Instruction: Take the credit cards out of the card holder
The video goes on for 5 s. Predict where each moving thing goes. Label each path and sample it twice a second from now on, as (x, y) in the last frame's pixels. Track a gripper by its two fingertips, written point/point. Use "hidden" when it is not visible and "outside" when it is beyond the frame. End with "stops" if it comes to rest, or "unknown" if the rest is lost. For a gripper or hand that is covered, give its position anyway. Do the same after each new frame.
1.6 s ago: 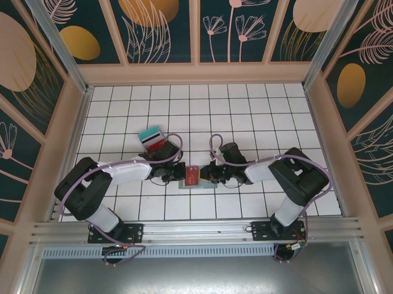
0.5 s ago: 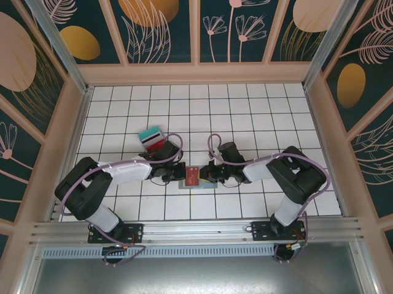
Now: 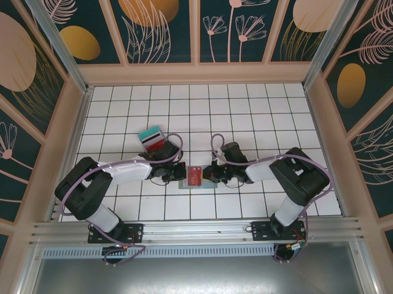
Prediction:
red VIP card: (195, 176) (197, 176) (199, 176) (207, 171) (212, 159) (208, 146) (206, 145) (204, 143) (201, 140) (191, 136) hidden
robot's left gripper: (184, 175)/(185, 175) (184, 175)/(185, 175) (184, 175)/(185, 175) (184, 175)/(185, 175) (187, 157)/(193, 155) (196, 143)/(199, 141) (200, 140)/(201, 138) (201, 141)/(201, 140) (197, 136)/(197, 136) (179, 133)/(179, 133) (164, 139)/(164, 140)
robot's right gripper: (200, 176)/(200, 176) (202, 175)/(203, 176) (200, 174)/(201, 174) (212, 172)/(212, 172) (217, 157)/(217, 157) (212, 145)/(213, 145) (211, 144)/(211, 144) (211, 144)/(211, 144) (212, 145)/(218, 148) (211, 143)/(222, 144) (213, 140)/(226, 138)

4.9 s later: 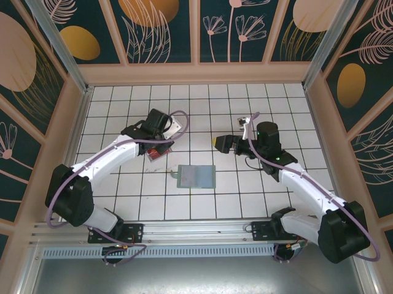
robot's left gripper: (165, 138)/(165, 138) (160, 141)/(161, 141) (160, 144)/(160, 144) (156, 140)/(161, 146) (154, 129)/(164, 138) (160, 131)/(171, 133) (174, 163)/(182, 162) (180, 173)/(187, 171) (180, 175)/(187, 174) (180, 177)/(187, 175) (183, 177)/(194, 175)
robot's right gripper: (213, 140)/(226, 138) (213, 141)/(226, 138) (213, 141)/(226, 139) (213, 142)/(226, 140) (211, 146)/(224, 144) (212, 165)/(216, 165) (214, 178)/(216, 179) stops

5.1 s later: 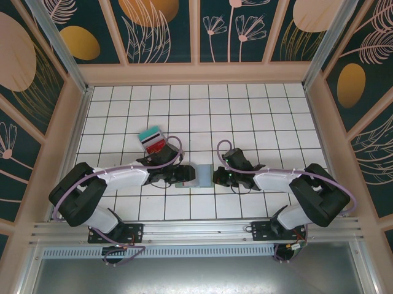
robot's left gripper: (184, 177)/(194, 175) (183, 176)/(198, 173) (182, 176)/(195, 174) (176, 171)/(177, 171) (177, 175)/(177, 175) (178, 175)/(178, 175) (179, 174)/(179, 174) stops
robot's right gripper: (212, 178)/(213, 178) (212, 177)/(213, 178) (213, 175)/(216, 176) (199, 168)/(201, 168) (190, 171)/(192, 171) (190, 172)/(192, 172) (190, 172)/(192, 172) (190, 175)/(193, 175) (192, 175)/(195, 175) (193, 178)/(195, 178) (195, 178)/(195, 178)

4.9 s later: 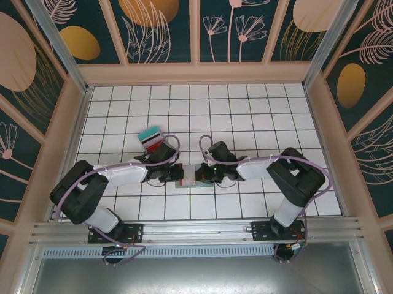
pale pink patterned card: (189, 176) (192, 176) (204, 175) (209, 163) (203, 152) (201, 149) (201, 149) (190, 148) hidden hidden hidden
robot's left gripper: (182, 175)/(182, 175) (181, 175)/(182, 175) (181, 175)/(182, 175) (184, 159)/(191, 157) (194, 151)/(198, 148) (195, 146)/(196, 146) (196, 145)/(196, 144) (185, 144)/(185, 144) (164, 136)/(165, 136) (154, 133)/(154, 134) (155, 136)/(155, 136)
robot's right gripper: (194, 178)/(194, 178) (198, 178)/(198, 178) (208, 177)/(208, 177) (213, 165)/(214, 165) (208, 154)/(208, 154) (207, 153)/(207, 153) (206, 154)/(208, 155) (207, 150)/(217, 153) (214, 150)/(226, 146) (218, 149)/(231, 142) (218, 149)/(232, 142)

